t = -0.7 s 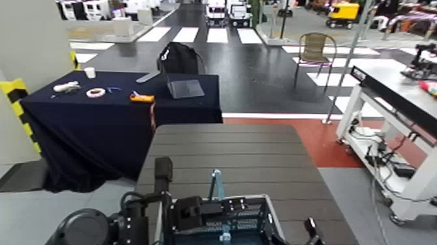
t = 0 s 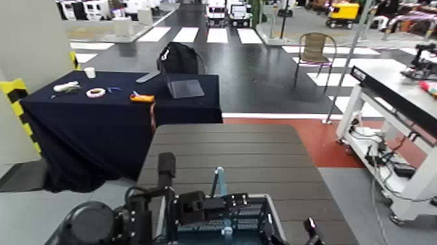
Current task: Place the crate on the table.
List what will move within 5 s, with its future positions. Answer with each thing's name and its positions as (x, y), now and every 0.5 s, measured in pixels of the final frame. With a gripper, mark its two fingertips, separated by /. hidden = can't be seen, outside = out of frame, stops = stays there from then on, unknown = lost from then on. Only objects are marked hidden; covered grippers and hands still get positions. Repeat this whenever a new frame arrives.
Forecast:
blue plastic crate with handle: (223, 233) (229, 222) (236, 210) (240, 203) stops
left gripper: (246, 196)/(247, 201) (252, 184)/(253, 188) (257, 172)/(259, 176) (262, 164)/(263, 168) (263, 162)/(265, 166) (264, 161)/(265, 165) (264, 163)/(265, 166) (263, 164)/(265, 168) (261, 163)/(263, 167) (251, 170)/(256, 175) (240, 173)/(246, 177)

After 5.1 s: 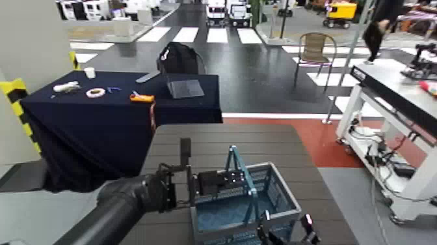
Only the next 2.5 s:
left gripper: (238, 173)/(244, 177) (211, 168)/(224, 170) (183, 166)/(205, 168) (156, 177)/(186, 181) (134, 193)/(171, 197) (124, 201)/(165, 206)
right gripper: (267, 212)/(308, 216) (269, 213)/(310, 217) (271, 214)/(312, 218) (273, 215)/(314, 219) (275, 215)/(316, 219) (276, 216)/(318, 220)

